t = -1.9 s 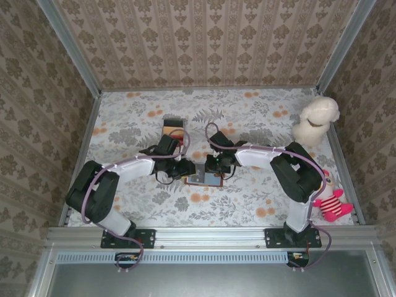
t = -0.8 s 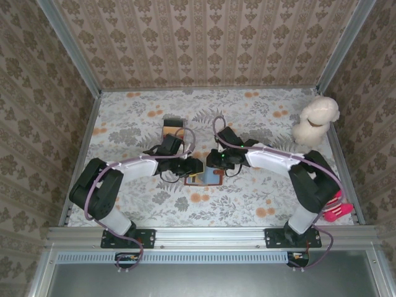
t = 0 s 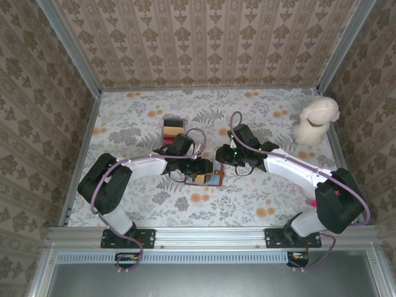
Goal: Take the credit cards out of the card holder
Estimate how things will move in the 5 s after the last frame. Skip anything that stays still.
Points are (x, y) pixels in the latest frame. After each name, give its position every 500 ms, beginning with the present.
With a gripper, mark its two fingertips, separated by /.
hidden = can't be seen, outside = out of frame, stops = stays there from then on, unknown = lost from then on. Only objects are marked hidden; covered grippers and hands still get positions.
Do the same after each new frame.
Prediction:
black credit card: (209, 171) (210, 173) (210, 173) (211, 174) (210, 174) (210, 174) (210, 174) (209, 174) (208, 174) (203, 173) (189, 158)
robot's left gripper: (208, 174)/(213, 172) (202, 173)/(210, 171) (201, 175)/(204, 174) (201, 174)/(205, 172) (202, 174)/(206, 172) (200, 175)/(203, 173) (200, 174)/(205, 173) (202, 174)/(206, 172) (202, 174)/(204, 173) (200, 173)/(200, 173) (188, 162)/(188, 162)
robot's right gripper: (217, 157)/(222, 158) (209, 160)/(214, 161) (210, 168)/(212, 168) (213, 174)/(215, 175) (213, 173)/(214, 174) (212, 171)/(214, 172) (216, 174)/(217, 174) (214, 174)/(216, 175) (215, 174)/(216, 175) (215, 174)/(217, 174) (211, 165)/(218, 167)

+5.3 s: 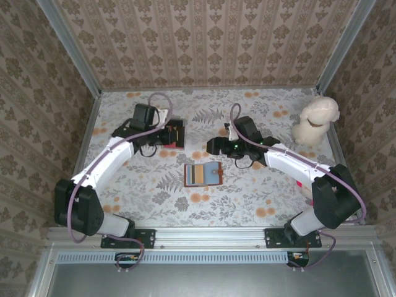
black credit card: (178, 137) (168, 101) (174, 105) (175, 116) (174, 121) stops
robot's left gripper: (176, 137)/(177, 137) (166, 102)/(166, 102) (171, 106)/(171, 106) (170, 117)/(170, 117) (169, 122)/(169, 122) (172, 124)/(172, 124) (172, 123)/(172, 124) (172, 115)/(172, 122) (162, 94)/(175, 112) (153, 129)/(174, 137) (139, 147)/(160, 142)
robot's right gripper: (208, 148)/(222, 151) (213, 139)/(230, 144) (218, 139)/(235, 145) (218, 140)/(236, 146) (217, 143)/(235, 148) (217, 144)/(234, 149) (217, 144)/(235, 150) (218, 146)/(235, 152) (209, 155)/(225, 158) (196, 176)/(206, 177) (197, 172)/(204, 173)

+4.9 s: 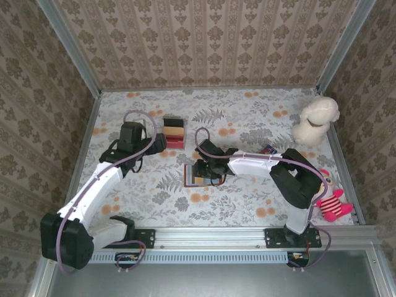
gold credit card with black stripe: (197, 174) (197, 174) (199, 174) (198, 174) (198, 174) (198, 174) (198, 174) (198, 175) (200, 175) (202, 174) (210, 165)
robot's left gripper: (139, 144)/(161, 139) (160, 156)/(174, 152) (188, 167)/(192, 166) (189, 173)/(192, 172) stops
robot's right gripper: (197, 173)/(204, 174) (199, 170)/(205, 171) (202, 170)/(207, 171) (201, 171)/(204, 172) (202, 172)/(205, 173) (203, 172)/(203, 172) (205, 172)/(205, 172) (203, 173)/(206, 174) (202, 174)/(205, 175) (207, 172)/(207, 172) (217, 166)/(217, 166)

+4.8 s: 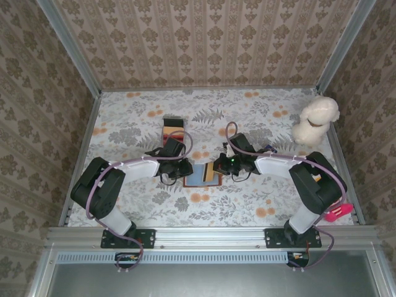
gold credit card with black stripe: (208, 172) (212, 155) (207, 142) (205, 137) (198, 139) (187, 130) (178, 123) (178, 128) (176, 130) stops
robot's left gripper: (188, 173)/(190, 172) (189, 163)/(197, 160) (194, 152)/(202, 146) (199, 142)/(201, 140) (196, 146)/(196, 146) (178, 134)/(178, 134) (173, 124)/(173, 124) (173, 126)/(173, 126) (168, 130)/(168, 130) (169, 129)/(169, 129) (170, 128)/(170, 128)
robot's right gripper: (213, 169)/(213, 169) (217, 153)/(217, 153) (212, 139)/(212, 139) (210, 137)/(210, 137) (212, 138)/(215, 145) (222, 146)/(236, 152) (223, 148)/(239, 153) (222, 145)/(238, 150) (219, 148)/(235, 153) (216, 148)/(232, 153) (215, 147)/(231, 153)

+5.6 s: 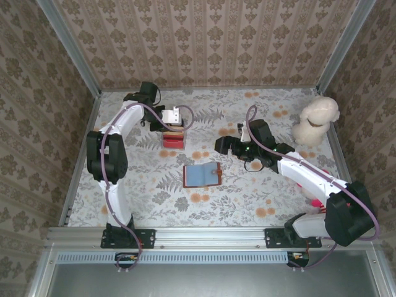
robot's left gripper: (169, 124)/(169, 129) (168, 114)/(170, 125) (160, 115)/(173, 133) (137, 128)/(159, 130) (127, 145)/(146, 137) (132, 150)/(151, 142) (142, 156)/(159, 149) (168, 170)/(178, 165) (182, 177)/(187, 175) (184, 177)/(188, 175) (191, 169)/(191, 169)
robot's right gripper: (215, 147)/(231, 152) (207, 150)/(225, 153) (193, 171)/(212, 169) (187, 178)/(205, 172) (190, 179)/(210, 172) (193, 177)/(210, 172) (197, 174)/(209, 172) (198, 174)/(207, 173) stops

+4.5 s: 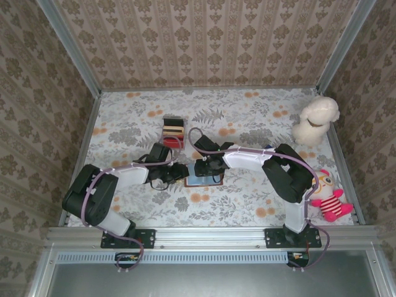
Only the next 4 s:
robot's left gripper: (184, 177)/(188, 175) (191, 169)/(191, 169) (193, 169)/(193, 169) (193, 168)/(193, 168) (194, 169)/(194, 169) (194, 170)/(194, 170) (182, 165)/(191, 162) (135, 145)/(156, 139) (107, 149)/(131, 143)
robot's right gripper: (199, 173)/(206, 173) (198, 171)/(208, 172) (195, 169)/(207, 171) (194, 165)/(207, 171) (196, 165)/(208, 171) (200, 167)/(209, 171) (201, 152)/(217, 158) (240, 129)/(262, 132) (275, 139)/(300, 144)

